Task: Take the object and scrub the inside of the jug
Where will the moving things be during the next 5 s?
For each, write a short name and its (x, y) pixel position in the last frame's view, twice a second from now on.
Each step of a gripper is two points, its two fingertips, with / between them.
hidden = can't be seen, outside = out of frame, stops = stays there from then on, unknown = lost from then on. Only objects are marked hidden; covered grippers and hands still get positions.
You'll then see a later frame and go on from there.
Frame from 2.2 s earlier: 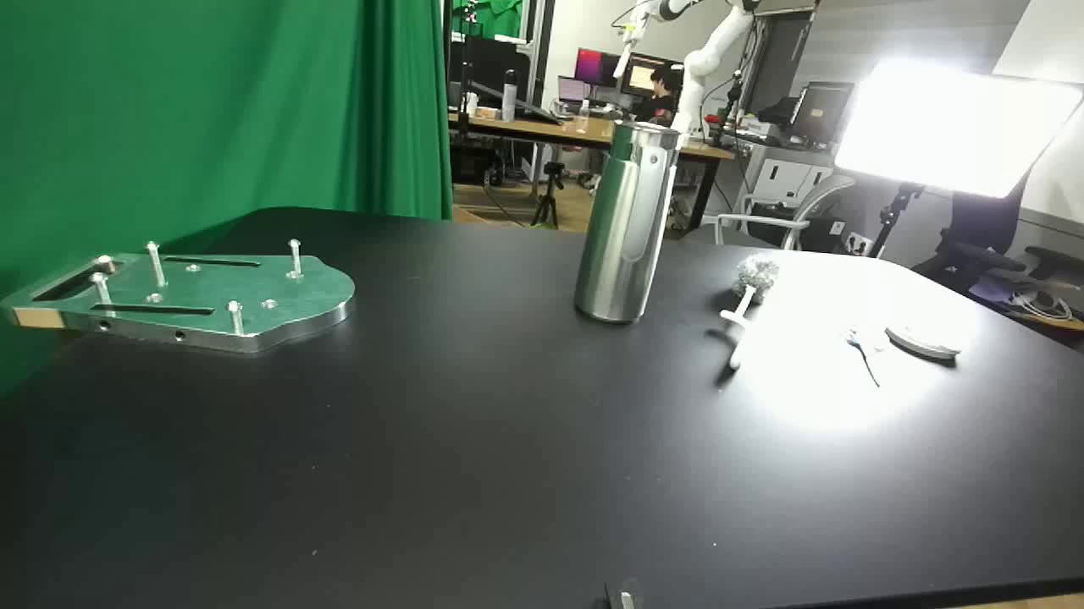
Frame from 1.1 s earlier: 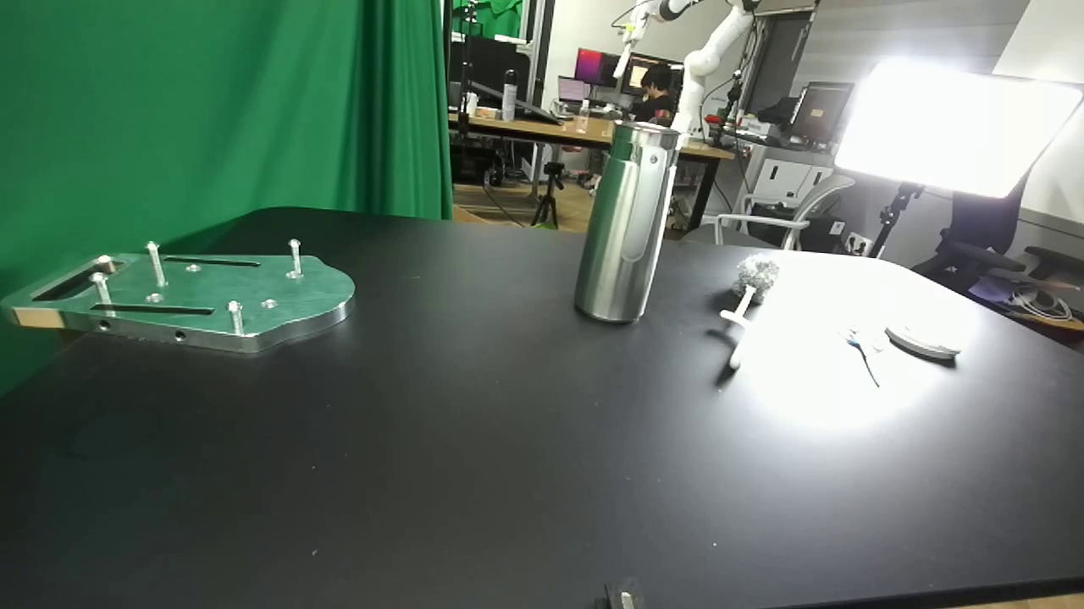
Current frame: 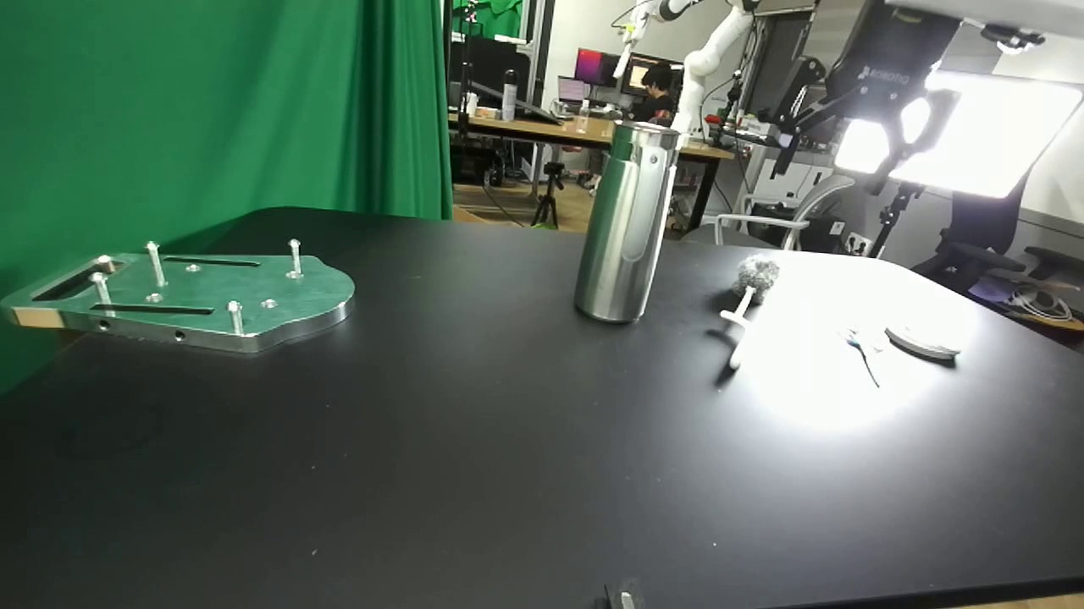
bottle brush with white handle: (749, 306) (749, 306) (749, 306) (749, 306) (750, 295) (754, 268) (757, 240) (746, 173) (734, 107) (698, 65) (660, 48)
black two-finger gripper: (777, 174)/(874, 191) (754, 260)/(841, 286) (742, 317)/(825, 348) (722, 342)/(790, 376) (725, 340)/(770, 366) (747, 311)/(779, 326) (769, 283)/(789, 286) outside outside outside outside

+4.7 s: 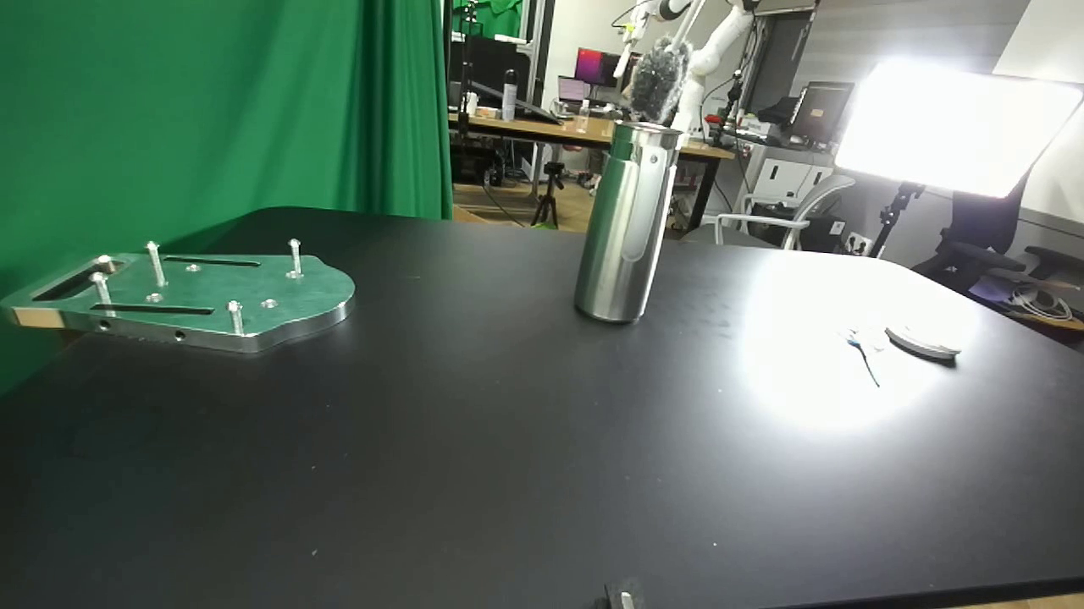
bottle brush with white handle: (667, 59) (653, 39) (662, 45) (672, 54) (679, 63) (678, 71) (685, 94) (692, 132) (691, 149) (689, 123) (676, 95)

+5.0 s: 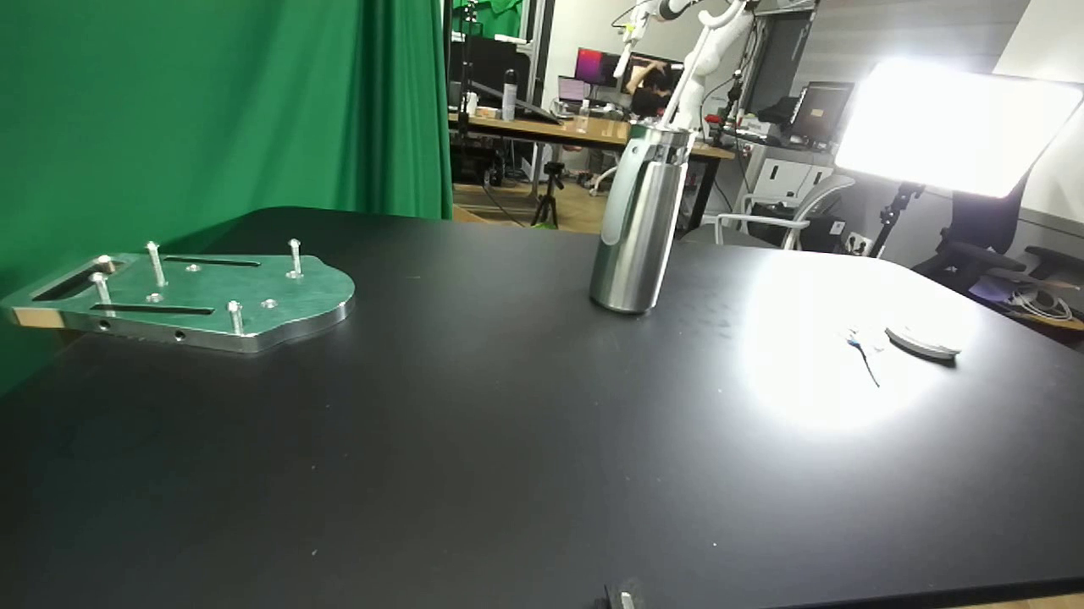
bottle brush with white handle: (676, 95) (666, 71) (674, 83) (687, 110) (692, 131) (687, 113) (677, 88) (668, 72) (666, 68) (677, 80) (695, 108)
black two-finger gripper: outside outside outside outside (742, 19)/(774, 30) outside outside outside outside outside (757, 0)/(788, 5)

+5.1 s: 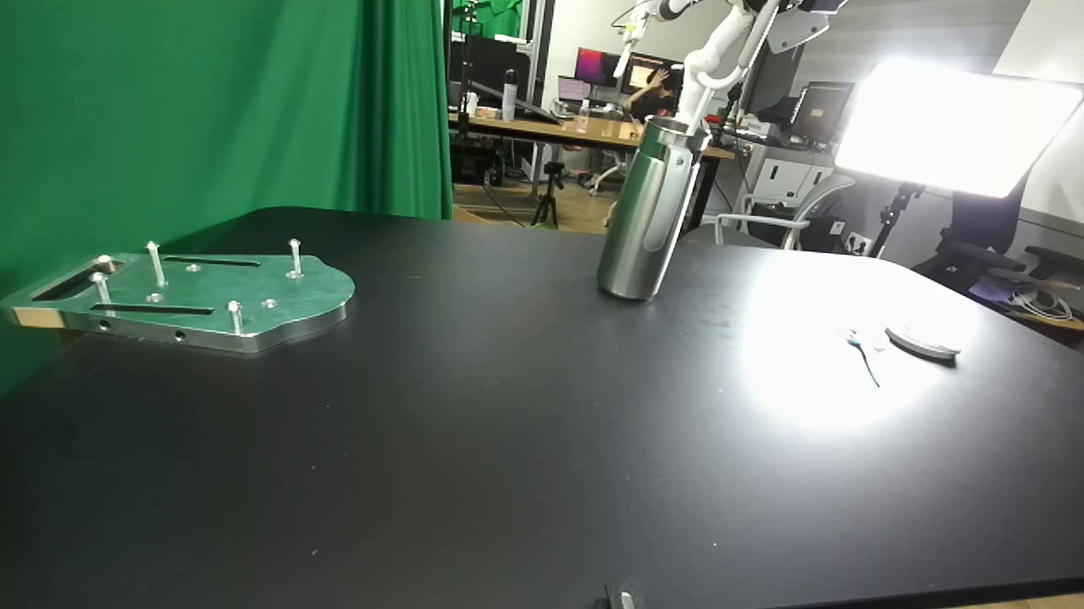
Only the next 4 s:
bottle brush with white handle: (698, 112) (707, 135) (708, 137) (709, 121) (699, 107) (679, 95) (658, 97) (636, 121) (628, 129)
stainless steel jug: (652, 210) (669, 211) (675, 218) (671, 213) (657, 211) (635, 209) (620, 208) stops
black two-finger gripper: (757, 0)/(788, 5) (754, 21)/(786, 31) (754, 22)/(786, 32) outside outside outside outside outside outside

